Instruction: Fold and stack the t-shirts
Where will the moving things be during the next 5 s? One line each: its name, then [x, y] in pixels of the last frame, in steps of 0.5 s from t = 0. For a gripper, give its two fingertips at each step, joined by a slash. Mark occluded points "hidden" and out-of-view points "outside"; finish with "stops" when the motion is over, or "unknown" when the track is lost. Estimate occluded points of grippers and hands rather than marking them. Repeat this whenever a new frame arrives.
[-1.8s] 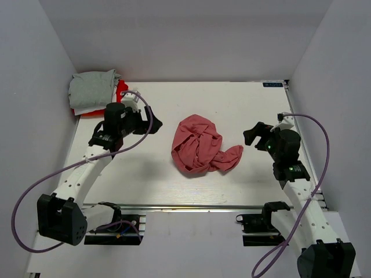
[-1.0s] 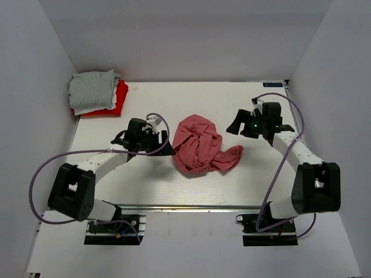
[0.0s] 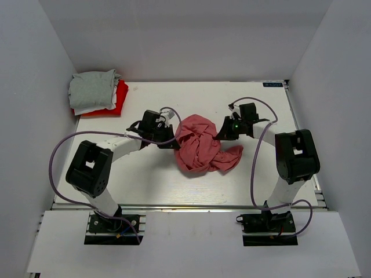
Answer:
salmon red t-shirt: [203, 146] [206, 128] [209, 110] [210, 112] [207, 122] [203, 132] [201, 137] stops
robot's left gripper: [180, 148]/[180, 148] [168, 116]/[168, 116] [155, 78]/[155, 78] [140, 38]/[140, 38] [140, 26]/[140, 26] [173, 61]/[173, 61] [155, 95]/[170, 93] [158, 96]/[173, 96] [178, 160]/[192, 163] [184, 170]/[196, 174] [181, 170]/[194, 175]
robot's right gripper: [216, 138]/[216, 138] [229, 112]/[229, 112] [262, 75]/[262, 75] [306, 40]/[306, 40] [328, 25]/[328, 25] [248, 64]/[248, 64] [220, 88]/[236, 87] [229, 100]/[246, 101] [234, 142]/[251, 145] [235, 148]/[252, 151] [237, 154]/[254, 157]

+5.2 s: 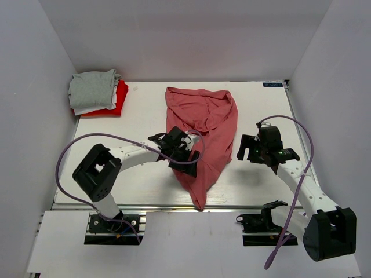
salmon red t-shirt: [201, 138] [201, 136] [202, 133] [205, 127] [204, 127] [201, 120] [199, 119] [192, 118] [205, 94] [205, 83] [206, 99]
robot's left gripper: [184, 172]/[196, 177] [192, 176]/[195, 178] [203, 141]/[203, 141] [205, 88]/[205, 88] [201, 84]/[201, 84] [196, 79]/[196, 79] [191, 79]/[191, 79] [175, 72]/[175, 72] [149, 38]/[149, 38] [49, 12]/[49, 12] [105, 21]/[105, 21]
robot's right gripper: [238, 155]/[255, 158] [239, 155]/[256, 158] [238, 155]/[256, 157] [229, 157]/[245, 158] [214, 162]/[228, 163] [204, 160]/[216, 163] [204, 158]/[213, 163] [216, 153]/[216, 153] [260, 89]/[260, 89] [330, 57]/[330, 57] [287, 52]/[287, 52]

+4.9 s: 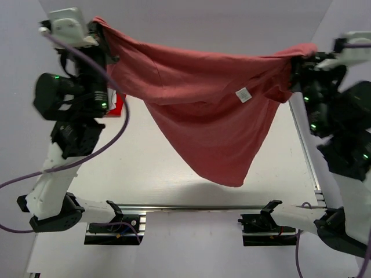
salmon red t-shirt: [206, 100] [208, 93] [208, 61] [203, 77] [203, 101] [203, 125] [203, 132] [203, 132] [216, 129] [214, 138] [210, 139]
robot's left gripper: [97, 18]/[97, 18] [137, 32]/[137, 32] [121, 17]/[121, 17] [127, 53]/[127, 53] [146, 133]/[146, 133] [140, 162]/[155, 156] [148, 135]/[165, 130] [172, 141]/[187, 139] [193, 108]/[205, 108] [200, 109]/[211, 109] [168, 113]/[184, 116]
robot's right gripper: [294, 52]/[294, 52] [267, 52]/[267, 52] [279, 22]/[279, 22] [270, 58]/[270, 58] [245, 142]/[245, 142] [235, 166]/[251, 169] [229, 135]/[246, 137] [222, 132]/[237, 134] [222, 153]/[237, 154] [190, 171]/[202, 167] [216, 153]/[233, 153]

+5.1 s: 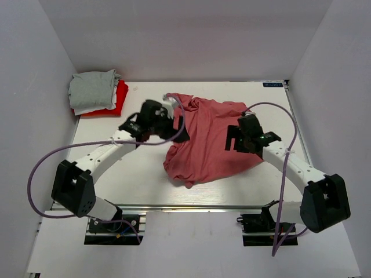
salmon red t-shirt: [210, 139] [210, 139] [210, 139] [210, 139] [209, 139] [208, 140] [208, 140] [207, 135] [211, 134] [218, 144] [220, 152]
robot's left gripper: [175, 135]/[190, 139] [185, 187]/[200, 194] [177, 184]/[194, 189] [181, 179]/[190, 180] [177, 181]/[177, 181] [175, 181]/[175, 181] [175, 181]/[175, 181] [171, 180]/[171, 180] [174, 182]/[174, 182] [204, 185]/[206, 187] [201, 184]/[203, 185]
robot's right gripper: [227, 147]/[245, 148] [245, 145]/[262, 151] [247, 143]/[264, 150] [252, 145]/[269, 153] [261, 155]/[274, 163] [256, 167]/[266, 173] [258, 164]/[262, 166] [269, 136]/[269, 136] [283, 137]/[283, 137] [281, 129]/[281, 129] [283, 130]/[283, 130]

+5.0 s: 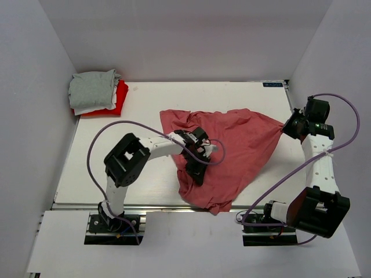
salmon red t-shirt: [220, 152] [219, 152] [219, 152] [219, 152] [224, 149] [224, 140] [223, 140] [223, 140] [223, 140] [223, 139] [222, 133]
robot's left gripper: [201, 184]/[202, 185] [179, 172]/[194, 180] [187, 185]/[195, 189] [189, 193]/[189, 193] [203, 152]/[203, 152] [202, 121]/[211, 127] [192, 128]/[207, 136] [187, 168]/[200, 172] [197, 173]/[207, 176] [206, 170]/[206, 170] [195, 145]/[195, 145]
robot's right gripper: [283, 130]/[283, 130] [282, 132]/[282, 132] [281, 134]/[281, 134] [281, 135]/[281, 135] [281, 135]/[281, 135] [284, 134]/[284, 134] [284, 134]/[284, 134] [282, 134]/[282, 134] [282, 135]/[282, 135] [283, 135]/[283, 135] [290, 125]/[290, 125]

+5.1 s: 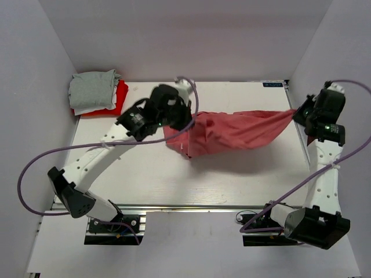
salmon red t-shirt: [222, 131] [231, 103] [207, 102] [204, 126] [207, 105] [201, 51] [205, 100] [210, 109] [207, 90] [204, 83] [199, 98]
robot's left gripper: [194, 124]/[194, 124] [140, 51]/[140, 51] [78, 29]/[78, 29] [124, 25]/[124, 25] [161, 37]/[161, 37] [132, 22]/[132, 22] [147, 65]/[147, 65] [143, 52]/[143, 52] [135, 25]/[135, 25] [108, 7]/[108, 7] [68, 21]/[68, 21]
robot's right gripper: [296, 113]/[296, 113] [341, 65]/[341, 65] [361, 52]/[361, 52] [322, 59]/[322, 59] [287, 65]/[287, 65] [291, 55]/[291, 55] [279, 78]/[279, 78] [288, 74]/[288, 74] [299, 63]/[299, 63] [333, 43]/[333, 43] [356, 57]/[356, 57]

